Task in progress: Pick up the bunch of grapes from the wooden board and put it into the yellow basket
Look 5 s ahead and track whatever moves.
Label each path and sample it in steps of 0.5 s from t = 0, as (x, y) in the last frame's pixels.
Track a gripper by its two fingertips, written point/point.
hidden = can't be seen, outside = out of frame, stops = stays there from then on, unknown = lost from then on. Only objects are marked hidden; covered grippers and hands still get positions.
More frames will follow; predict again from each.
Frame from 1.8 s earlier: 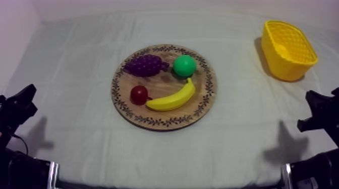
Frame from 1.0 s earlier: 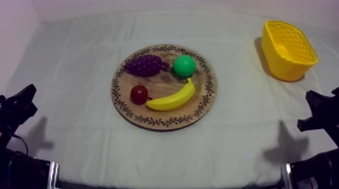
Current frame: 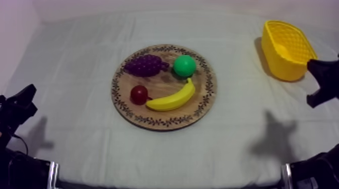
robot's right gripper: (313, 69)/(313, 69) (295, 30)/(296, 30) outside outside (188, 13)/(188, 13) (170, 17)/(170, 16) (161, 31)/(161, 30) (157, 41)/(160, 31) (156, 53)/(162, 27) (154, 61)/(160, 36) (156, 72)/(160, 50)

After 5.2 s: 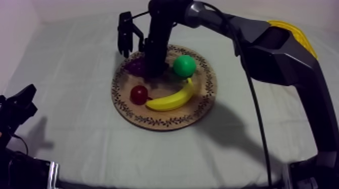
purple bunch of grapes: (146, 67) (147, 58) (167, 25) (208, 2) (254, 4) (290, 17) (297, 31) (293, 34) (291, 41) (288, 49) (287, 54)
robot's right gripper: (156, 73)/(159, 54) (157, 63)/(161, 47) (176, 34)/(183, 19) (209, 10)/outside (253, 12)/(268, 3) (290, 26)/(308, 23) (293, 40)/(311, 40) (289, 39)/(305, 38) (285, 42)/(305, 40) (294, 35)/(316, 34) (307, 40)/(327, 37)

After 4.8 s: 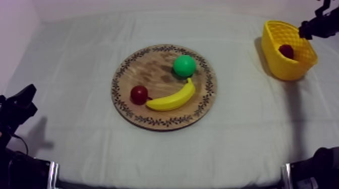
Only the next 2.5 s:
robot's right gripper: (303, 36)/(324, 34) (311, 51)/(328, 48) (310, 77)/(327, 71) (310, 94)/(318, 92) (311, 97)/(312, 97) (311, 99)/(311, 98)

